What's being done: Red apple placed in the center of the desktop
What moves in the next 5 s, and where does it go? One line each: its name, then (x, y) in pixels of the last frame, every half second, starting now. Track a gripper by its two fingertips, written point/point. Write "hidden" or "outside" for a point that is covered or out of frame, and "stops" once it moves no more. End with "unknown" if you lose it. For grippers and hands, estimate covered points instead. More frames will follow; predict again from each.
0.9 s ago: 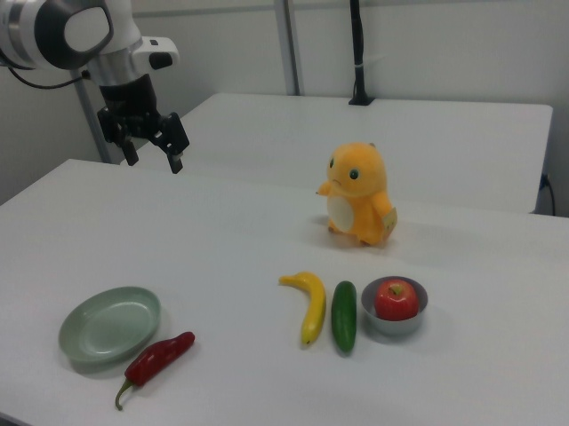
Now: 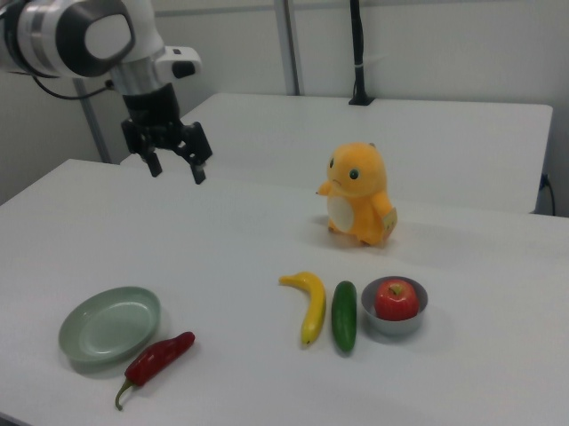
red apple: (397, 302) (397, 302) (397, 302) (397, 302) (397, 302) (397, 302) (362, 266) (326, 229) (291, 203) (255, 224) (220, 245)
gripper: (201, 181)/(161, 175) (291, 186)/(247, 184) (366, 227)/(320, 227) (400, 272)/(355, 272) (412, 286)/(368, 287) (417, 292)/(377, 296) (415, 292)/(382, 297) (393, 235)/(358, 241) (297, 182)/(262, 188) (229, 189)/(196, 193) (214, 230)/(184, 232)

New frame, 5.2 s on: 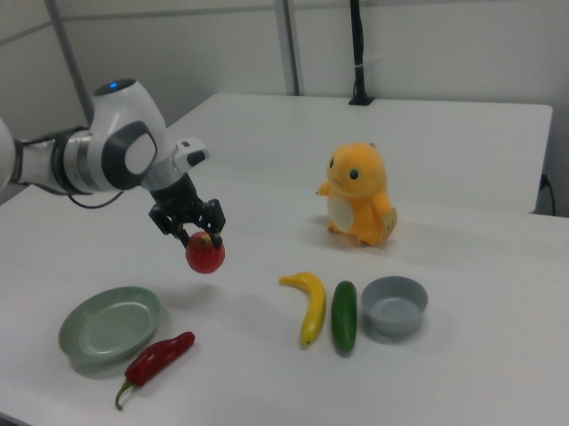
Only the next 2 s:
red apple: (205, 253) (213, 266) (214, 270) stops
gripper: (220, 245)/(192, 247) (227, 261)/(202, 262) (230, 259)/(198, 261) (225, 221)/(192, 222) (172, 171)/(137, 162)

